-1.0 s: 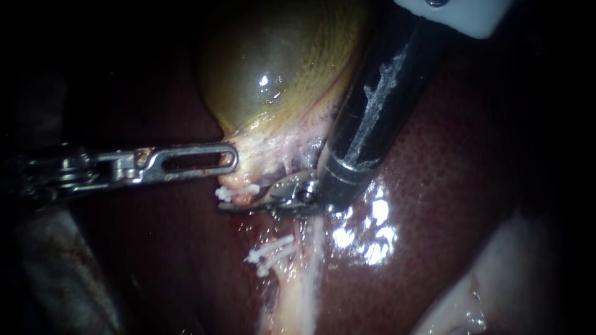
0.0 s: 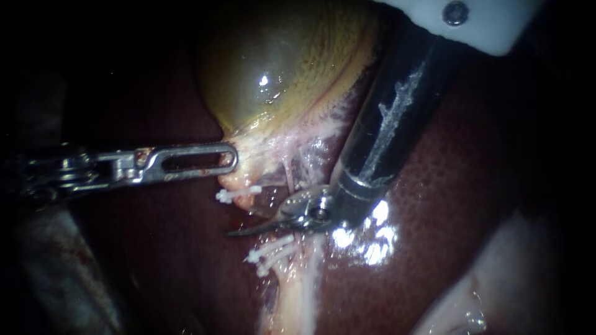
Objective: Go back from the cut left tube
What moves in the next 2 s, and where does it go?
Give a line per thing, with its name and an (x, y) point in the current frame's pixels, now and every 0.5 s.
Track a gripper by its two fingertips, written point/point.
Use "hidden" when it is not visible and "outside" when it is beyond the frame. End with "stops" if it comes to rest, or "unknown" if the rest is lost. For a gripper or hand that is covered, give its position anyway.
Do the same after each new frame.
left gripper (forceps): (237, 155)/(235, 161) (237, 155)/(235, 161) (237, 155)/(235, 161) (247, 158)/(244, 164) (256, 161)/(253, 167)
right gripper (scissors): (225, 234)/(250, 209) (256, 235)/(277, 205) (309, 226)/(323, 191) (332, 217)/(343, 181) (343, 211)/(352, 174)

